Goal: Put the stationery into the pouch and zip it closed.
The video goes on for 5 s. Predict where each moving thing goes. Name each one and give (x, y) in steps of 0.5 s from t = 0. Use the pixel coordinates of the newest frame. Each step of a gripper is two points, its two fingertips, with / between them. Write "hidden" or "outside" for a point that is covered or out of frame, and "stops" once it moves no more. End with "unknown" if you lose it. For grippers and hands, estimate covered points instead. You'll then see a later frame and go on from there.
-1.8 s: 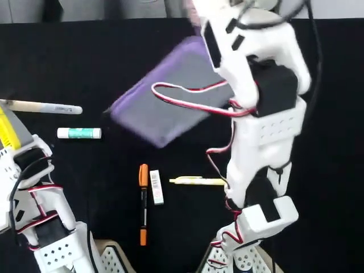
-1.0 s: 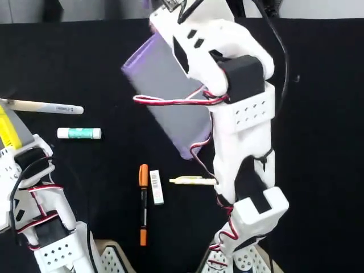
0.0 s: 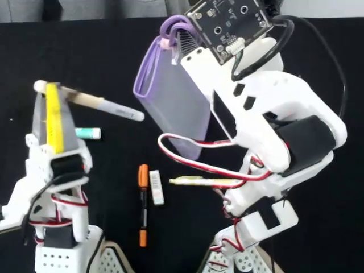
purple mesh pouch: (175, 96) (175, 96) (174, 96) (174, 97) (177, 98) (181, 101) (147, 109) (86, 85) (127, 102) (156, 122) (143, 126)
beige and white marker: (89, 101) (98, 66) (108, 48) (129, 55) (157, 73) (171, 94) (152, 114) hidden (117, 118) hidden (141, 130)
left gripper: (40, 90)/(53, 83) (54, 44)/(67, 37) (68, 21)/(80, 15) (101, 26)/(114, 22) (140, 40)/(154, 40) (150, 52)/(171, 57) (97, 43)/(128, 37) (44, 57)/(82, 34) (40, 60)/(88, 42) (118, 71)/(173, 76) (77, 63)/(138, 63)
right gripper: (176, 24)/(184, 20) (176, 24)/(184, 21) (175, 25)/(182, 22) (170, 27)/(177, 24) (171, 27)/(178, 24) (174, 27)/(181, 24) (180, 25)/(188, 22) (187, 24)/(194, 20) (188, 22)/(196, 18) (187, 23)/(194, 20) (229, 5)/(237, 2)

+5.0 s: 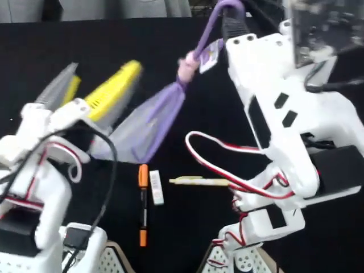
purple mesh pouch: (143, 126) (152, 125) (161, 127) (170, 128) stops
beige and white marker: (141, 130) (148, 127) (158, 131) (168, 135) stops
green and white glue stick: hidden (79, 133) (79, 133) (79, 133) (79, 132) (79, 131) hidden hidden (88, 133) stops
left gripper: (77, 63)/(138, 63) (57, 86)/(100, 66) (70, 105)/(102, 106) (83, 123)/(105, 146) (82, 119)/(102, 139) (87, 122)/(104, 144) (89, 120)/(101, 135) (89, 109)/(99, 119) (88, 94)/(100, 102) (88, 113)/(101, 132) (92, 120)/(101, 137)
right gripper: (229, 5)/(237, 2) (238, 0)/(246, 0) outside outside outside outside outside outside outside outside outside

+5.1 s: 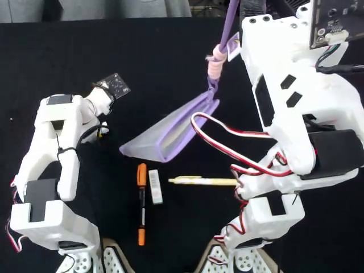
purple mesh pouch: (172, 129) (172, 129) (172, 129) (172, 129) (172, 129) (172, 131) (173, 133) (174, 135) (176, 137) (176, 137) (174, 135)
green and white glue stick: (88, 133) hidden hidden hidden hidden hidden hidden (104, 72) (107, 103) (158, 129) (182, 137)
left gripper: (93, 121)/(101, 136) (97, 122)/(106, 139) (97, 121)/(105, 136) (97, 121)/(105, 135) (97, 122)/(106, 136) (102, 95)/(115, 107) (109, 62)/(126, 71) (93, 61)/(118, 64) (85, 99)/(116, 98) (142, 121)/(167, 128) (174, 130)/(195, 139)

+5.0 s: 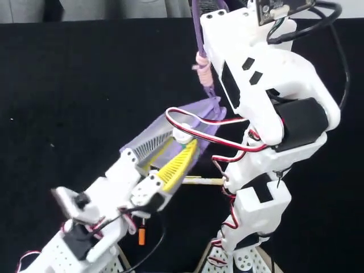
purple mesh pouch: (174, 135) (166, 127) (143, 109) (148, 111) (169, 133) (171, 133) (171, 133) (171, 133) (171, 133) (172, 131) (172, 128)
beige and white marker: hidden hidden hidden (150, 122) (161, 129) (162, 129) (162, 129) (162, 129) (162, 129) (163, 127) (162, 125)
green and white glue stick: (183, 138) (168, 126) (137, 111) (135, 113) (152, 137) (154, 138) (154, 138) (154, 138) (154, 138) (155, 137) (155, 135)
orange and black marker: (142, 204) (142, 204) (142, 204) (142, 204) (142, 204) (142, 204) (142, 204) (142, 204) (142, 204) (141, 204) (134, 203)
left gripper: (175, 130)/(196, 140) (160, 119)/(181, 128) (119, 101)/(142, 104) (46, 105)/(75, 103) (74, 137)/(98, 135) (111, 159)/(137, 163) (118, 165)/(145, 171) (120, 165)/(145, 168) (126, 167)/(147, 167) (136, 173)/(157, 172) (131, 174)/(142, 174)

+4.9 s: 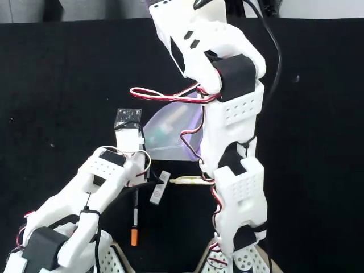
purple mesh pouch: (172, 129) (170, 126) (168, 123) (135, 101) (157, 114) (162, 119) (165, 122) (165, 122) (160, 115) (156, 109) (154, 106)
beige and white marker: (162, 125) (159, 125) (156, 125) (142, 113) (154, 117) (159, 121) (162, 124) (162, 124) (158, 120) (153, 116) (150, 114)
green and white glue stick: (156, 135) (151, 135) (146, 135) (118, 109) (147, 125) (147, 132) (147, 135) (147, 135) hidden hidden hidden
orange and black marker: (136, 205) (125, 192) (114, 179) (110, 172) (97, 165) (96, 140) (108, 125) (138, 122) (140, 116) (141, 109) (143, 109)
left gripper: (133, 176)/(143, 176) (118, 161)/(130, 160) (104, 146)/(117, 144) (97, 140)/(110, 139) (75, 136)/(87, 133) (67, 113)/(82, 109) (75, 98)/(92, 96) (105, 95)/(126, 100) (111, 90)/(132, 97) (117, 84)/(137, 93) (111, 81)/(135, 89)

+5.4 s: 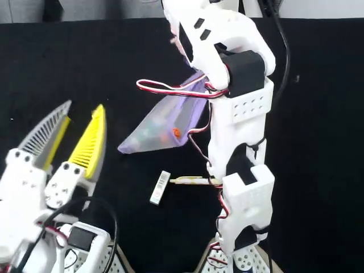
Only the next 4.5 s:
purple mesh pouch: (168, 118) (168, 118) (168, 118) (160, 92) (159, 92) (158, 93) (161, 94) (167, 101) (171, 111) (168, 115)
beige and white marker: (154, 122) (154, 122) (154, 122) (140, 114) (139, 113) (138, 113) (140, 115) (145, 117) (151, 120) (154, 122)
green and white glue stick: (149, 130) (149, 130) (149, 130) (144, 122) (143, 122) (143, 122) (144, 123) (147, 126) (148, 133) (146, 136)
orange and black marker: (159, 136) (159, 136) (159, 136) (171, 118) (172, 116) (173, 113) (173, 115) (173, 126) (167, 137) (159, 139)
white eraser: (160, 188) (160, 188) (160, 188) (164, 187) (161, 192) (159, 197) (152, 169) (135, 107) (99, 53) (70, 42)
left gripper: (71, 101)/(102, 105) (147, 151)/(167, 162) (151, 169)/(169, 173) (160, 172)/(179, 172) (161, 177)/(177, 181) (162, 183)/(175, 190) (153, 154)/(166, 160) (129, 92)/(145, 95) (83, 38)/(102, 37) (45, 30)/(66, 24)

